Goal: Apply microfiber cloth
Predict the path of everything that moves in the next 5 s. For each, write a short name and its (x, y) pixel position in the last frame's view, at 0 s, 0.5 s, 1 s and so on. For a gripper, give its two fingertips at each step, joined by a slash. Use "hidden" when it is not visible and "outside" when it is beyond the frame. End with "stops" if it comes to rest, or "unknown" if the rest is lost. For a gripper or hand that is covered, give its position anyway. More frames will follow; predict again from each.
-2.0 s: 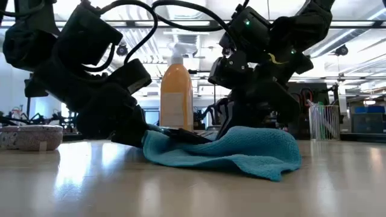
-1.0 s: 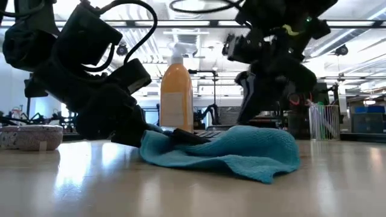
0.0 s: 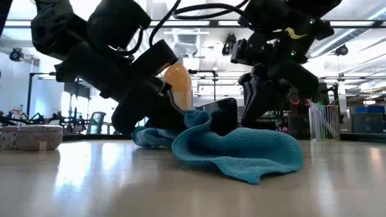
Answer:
blue microfiber cloth: (224, 148) (224, 148) (222, 146) (215, 148) (207, 152) (205, 153) (203, 153) (204, 154) (194, 151) (184, 154) (175, 155)
black smartphone: (211, 119) (210, 119) hidden hidden hidden hidden hidden hidden hidden hidden (130, 147)
left gripper: (194, 129)/(195, 122) (195, 127)/(196, 120) (195, 121)/(197, 116) (169, 128)/(171, 123) (149, 147)/(153, 139) (147, 138)/(154, 129) (158, 97)/(162, 92) (149, 138)/(155, 128) (149, 147)/(157, 134) (142, 146)/(169, 130) (116, 133)/(127, 127)
right gripper: (241, 124)/(245, 127) (237, 118)/(242, 121) (240, 126)/(245, 129) (242, 133)/(248, 136) (236, 134)/(243, 136) (244, 136)/(250, 138) (246, 138)/(253, 140) (244, 138)/(251, 140) (228, 132)/(235, 135) (199, 138)/(205, 141) (187, 136)/(192, 140)

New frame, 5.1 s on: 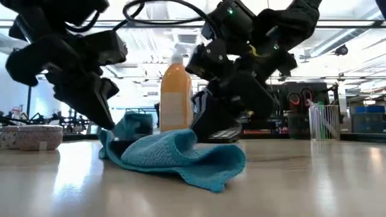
blue microfiber cloth: (174, 155) (173, 155) (148, 156) (142, 153) (149, 152) (175, 151) (209, 150) (212, 151) (215, 152) (222, 152) (228, 152)
black smartphone: (130, 147) (129, 146) hidden (128, 148) hidden hidden (223, 146) (229, 146) (236, 145) (246, 145) (257, 144)
left gripper: (110, 130)/(115, 126) (134, 142)/(143, 134) (127, 147)/(136, 138) (112, 150)/(120, 142) (106, 151)/(114, 144) (106, 151)/(114, 143) (107, 149)/(115, 141) (117, 139)/(124, 134) (131, 129)/(136, 125) (160, 117)/(164, 114) (188, 106)/(192, 102)
right gripper: (185, 135)/(191, 139) (179, 130)/(183, 133) (156, 134)/(162, 138) (160, 137)/(165, 140) (183, 142)/(189, 145) (228, 139)/(236, 142) (275, 132)/(285, 135) (272, 131)/(279, 134) (270, 130)/(276, 133) (277, 128)/(283, 131) (284, 125)/(290, 128)

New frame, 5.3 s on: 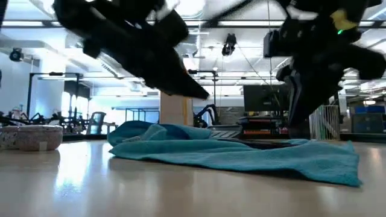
blue microfiber cloth: (232, 153) (232, 153) (232, 153) (243, 153) (242, 138) (234, 136) (232, 140) (232, 140) stops
left gripper: (205, 99)/(209, 95) (220, 120)/(225, 116) (235, 141)/(240, 137) (234, 142)/(239, 138) (234, 142)/(238, 139) (233, 142)/(237, 139) (220, 113)/(224, 109) (229, 124)/(234, 120) (229, 135)/(233, 131) (229, 136)/(233, 132) (230, 125)/(233, 121)
right gripper: (288, 124)/(294, 127) (295, 141)/(316, 145) (301, 159)/(339, 163) (328, 160)/(348, 164) (289, 114)/(298, 119) (254, 118)/(261, 123) (255, 134)/(262, 138) (255, 135)/(262, 139) (258, 119)/(264, 122) (242, 112)/(247, 116) (242, 136)/(250, 139)

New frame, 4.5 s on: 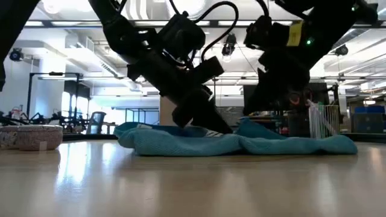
left gripper: (229, 136)/(233, 132) (230, 125)/(233, 121) (227, 140)/(232, 137) stops
right gripper: (242, 112)/(247, 116) (242, 136)/(250, 139) (249, 136)/(257, 139) (253, 133)/(260, 137) (260, 134)/(268, 138) (261, 133)/(270, 137) (269, 132)/(277, 136) (253, 133)/(261, 138) (252, 128)/(260, 133) (261, 134)/(269, 139) (247, 135)/(255, 139)

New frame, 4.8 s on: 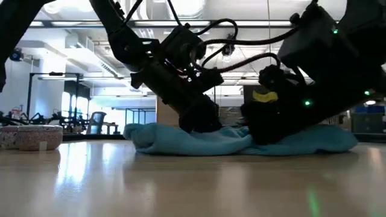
blue microfiber cloth: (240, 140) (237, 139) (240, 137) (253, 139) (259, 142) (258, 142) (259, 144) (260, 145) (261, 145) (264, 145) (261, 142)
right gripper: (248, 139)/(256, 143) (246, 128)/(254, 133) (262, 126)/(271, 130) (300, 136)/(309, 139) (300, 134)/(308, 138) (271, 124)/(280, 129) (266, 128)/(274, 133) (272, 134)/(281, 137) (289, 137)/(298, 141) (301, 133)/(310, 137) (270, 123)/(279, 128)

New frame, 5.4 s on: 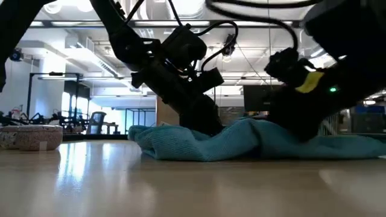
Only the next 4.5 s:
blue microfiber cloth: (258, 142) (257, 141) (261, 141) (259, 142) (255, 144) (251, 144) (244, 140) (241, 138) stops
left gripper: (227, 140)/(232, 137) (227, 140)/(232, 137) (220, 137)/(229, 133) (207, 133)/(223, 128) (206, 138)/(217, 134) (203, 142)/(211, 138) (194, 140)/(203, 135) (181, 128)/(187, 124) (177, 127)/(182, 123) (180, 138)/(188, 134)
right gripper: (263, 122)/(271, 127) (274, 121)/(282, 126) (309, 124)/(317, 129) (304, 125)/(311, 130) (287, 128)/(295, 133) (269, 127)/(276, 132) (243, 112)/(250, 116) (238, 103)/(245, 107) (252, 113)/(260, 118) (269, 133)/(278, 137)

